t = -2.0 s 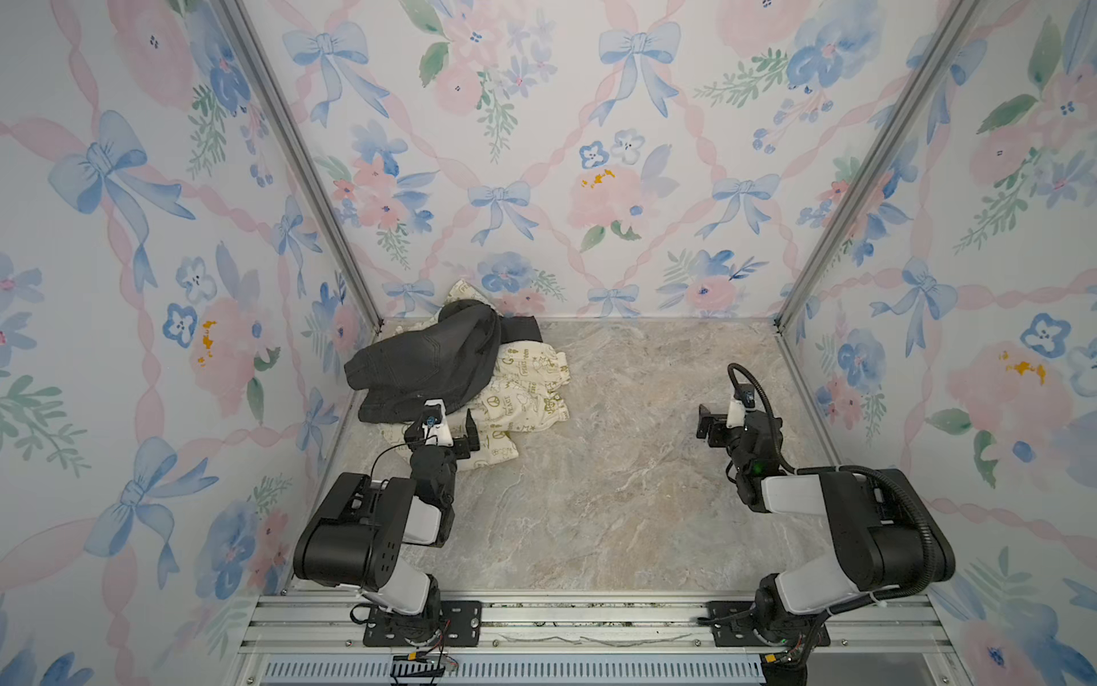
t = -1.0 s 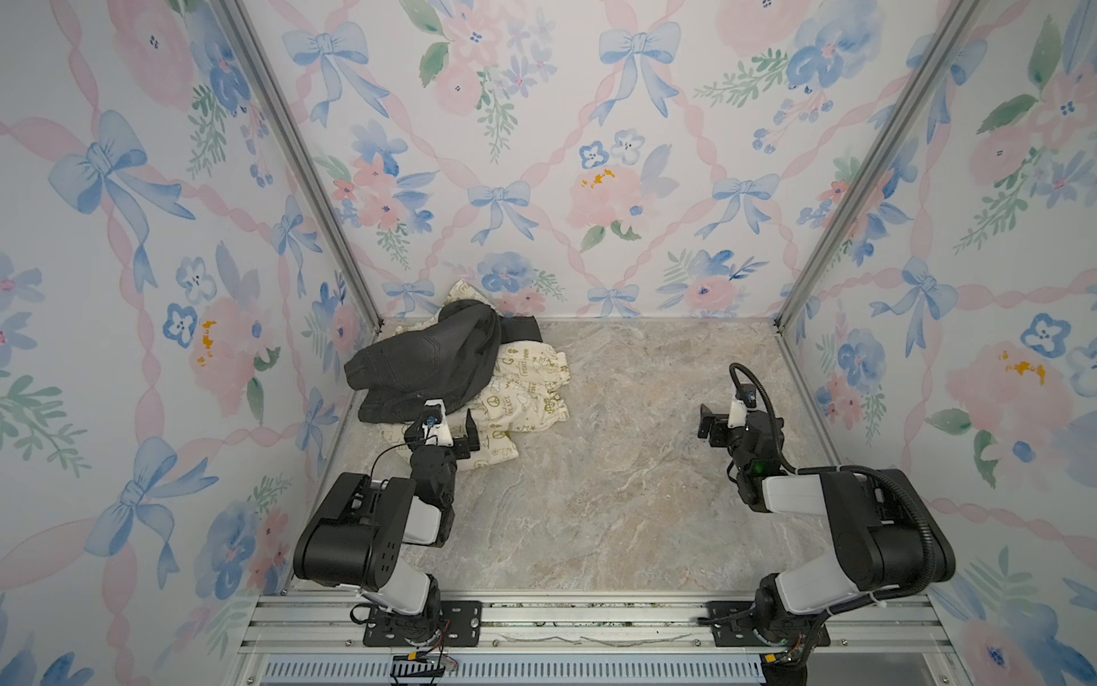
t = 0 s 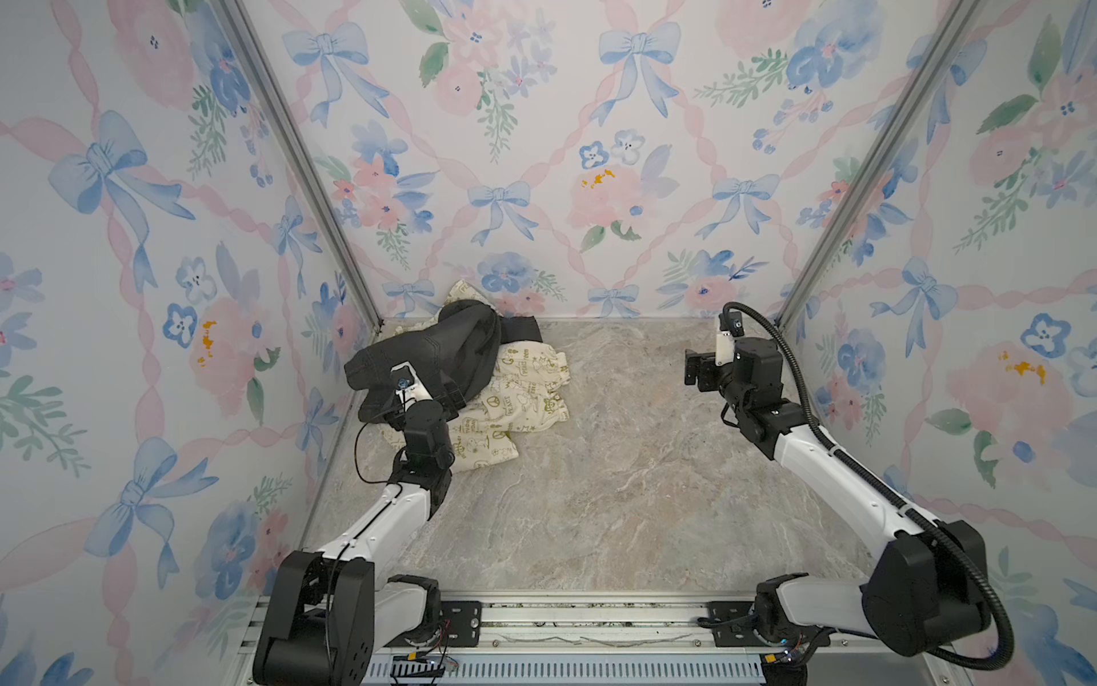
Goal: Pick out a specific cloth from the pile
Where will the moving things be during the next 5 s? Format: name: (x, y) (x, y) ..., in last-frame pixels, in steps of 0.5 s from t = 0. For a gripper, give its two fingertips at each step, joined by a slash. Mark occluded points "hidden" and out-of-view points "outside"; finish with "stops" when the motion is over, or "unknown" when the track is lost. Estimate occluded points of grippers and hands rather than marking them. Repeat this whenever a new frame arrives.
cream patterned cloth: (490, 394) (490, 394) (490, 394) (491, 391) (491, 384) (475, 354) (478, 368) (475, 376) (480, 389) stops
dark gray cloth: (439, 360) (439, 360) (439, 360) (439, 358) (442, 353) (461, 318) (457, 324) (452, 319) (447, 340) stops
robot's left gripper: (398, 391)/(442, 373) (414, 416)/(449, 389) (429, 461)/(456, 428) (443, 467)/(454, 453) (440, 386)/(441, 384) (448, 288)/(450, 286) (445, 331)/(465, 306) (416, 329)/(440, 295) (410, 398)/(434, 361) (412, 457)/(432, 418) (430, 459)/(445, 432)
robot's right gripper: (687, 352)/(734, 347) (675, 348)/(719, 340) (649, 368)/(689, 358) (639, 368)/(678, 357) (643, 369)/(683, 357) (641, 358)/(682, 347) (643, 356)/(684, 346) (641, 356)/(682, 347) (638, 355)/(679, 347) (629, 359)/(668, 349) (626, 362)/(665, 350)

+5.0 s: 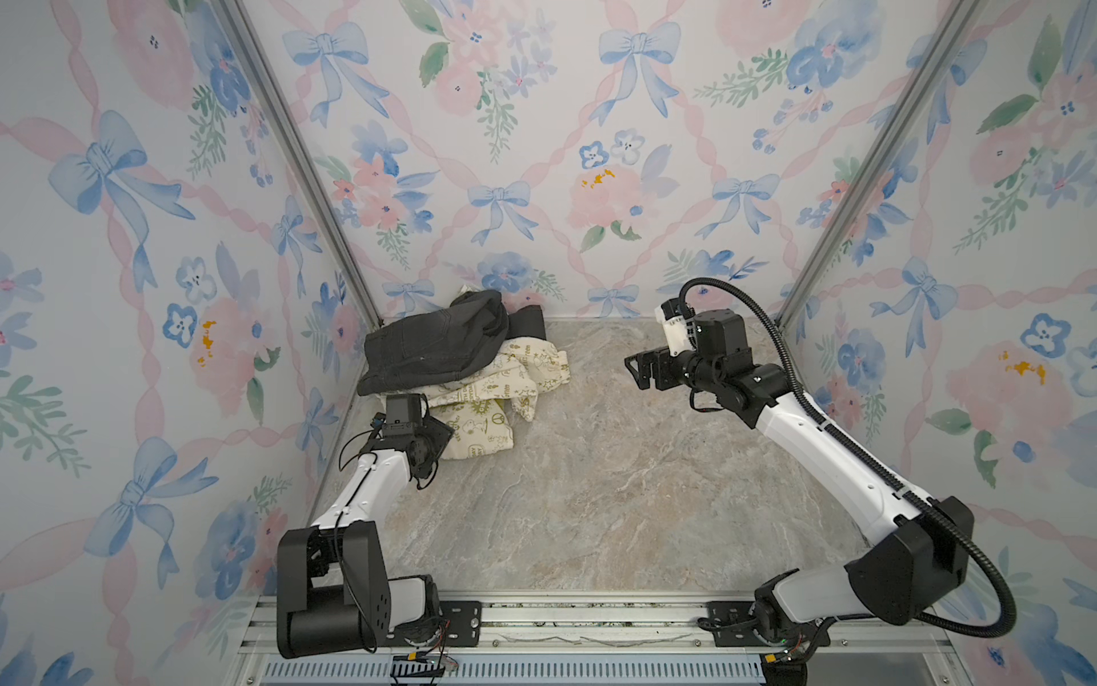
cream patterned cloth: (480, 389) (480, 389) (482, 360) (472, 350) stops
dark gray cloth: (446, 343) (446, 343) (461, 322) (463, 324) (464, 324) (464, 324) (464, 324) (464, 324) (464, 324) (464, 324) (485, 338)
robot's left gripper: (430, 459)/(445, 432) (448, 445)/(450, 442) (425, 316)/(425, 314) (470, 286)/(470, 285) (479, 323)/(484, 311) (442, 304)/(455, 270) (423, 416)/(440, 380) (428, 448)/(446, 417) (444, 430)/(452, 417) (443, 400)/(444, 399) (421, 335)/(422, 334)
robot's right gripper: (626, 362)/(665, 350) (625, 364)/(663, 351) (631, 359)/(670, 346) (647, 352)/(687, 343) (651, 350)/(692, 342) (654, 345)/(694, 338) (653, 341)/(694, 334) (629, 353)/(668, 341) stops

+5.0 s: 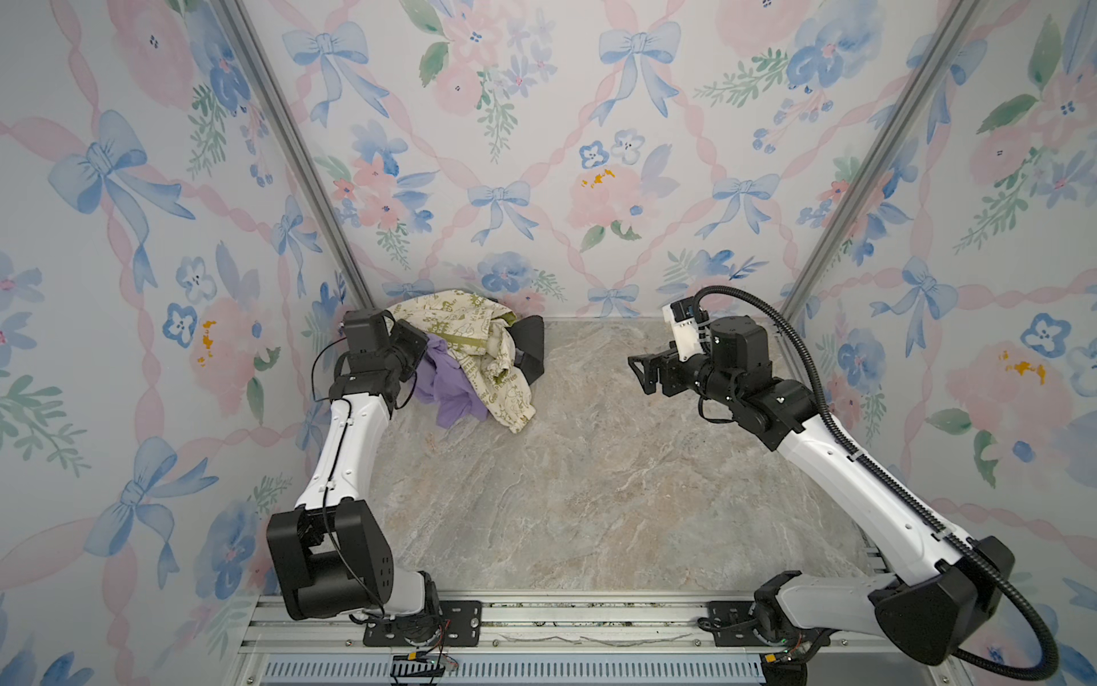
purple cloth: (446, 381) (423, 389) (428, 343) (471, 362) (513, 380) (520, 386) (521, 380) (579, 361) (710, 321) (688, 324) (684, 319)
cream patterned cloth: (473, 346) (478, 362) (480, 372) (467, 371) (453, 369) stops
robot's left gripper: (421, 335)/(422, 334) (407, 275)/(408, 274) (422, 204)/(423, 203) (505, 211)/(506, 210) (568, 304)/(569, 303) (570, 305)/(570, 304) (556, 304)/(569, 293) (532, 294)/(555, 279) (529, 294)/(556, 278) (504, 296)/(531, 280) (501, 303)/(528, 286)
robot's right gripper: (629, 360)/(670, 345) (630, 361)/(671, 345) (630, 362)/(671, 344) (626, 353)/(664, 333) (607, 323)/(639, 306) (575, 326)/(592, 316) (583, 311)/(584, 310) (673, 244)/(675, 244) (763, 192)/(765, 192) (735, 212)/(737, 212) (760, 220)/(761, 221)

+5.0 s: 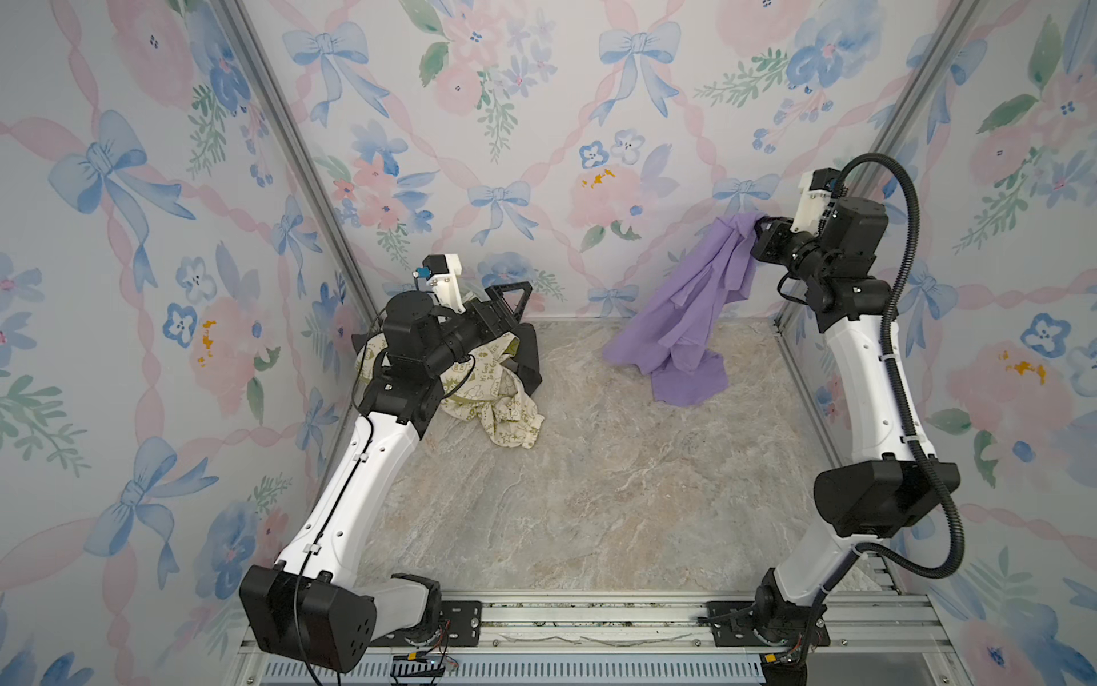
purple cloth: (684, 319) (723, 346) (706, 375) (698, 394) stops
robot's left gripper: (501, 303)/(528, 286) (499, 302)/(526, 285) (498, 301)/(525, 285) (489, 308)/(518, 291) (435, 365)/(477, 349) (408, 413)/(452, 398) (401, 426)/(445, 411) (413, 418)/(457, 409) stops
robot's right gripper: (760, 220)/(761, 221) (779, 264)/(782, 265) (773, 266)/(807, 275) (789, 258)/(837, 268) (740, 349)/(782, 357) (724, 395)/(764, 398) (720, 386)/(761, 389) (726, 387)/(768, 390) (724, 408)/(767, 411) (724, 410)/(766, 414) (716, 408)/(757, 412)

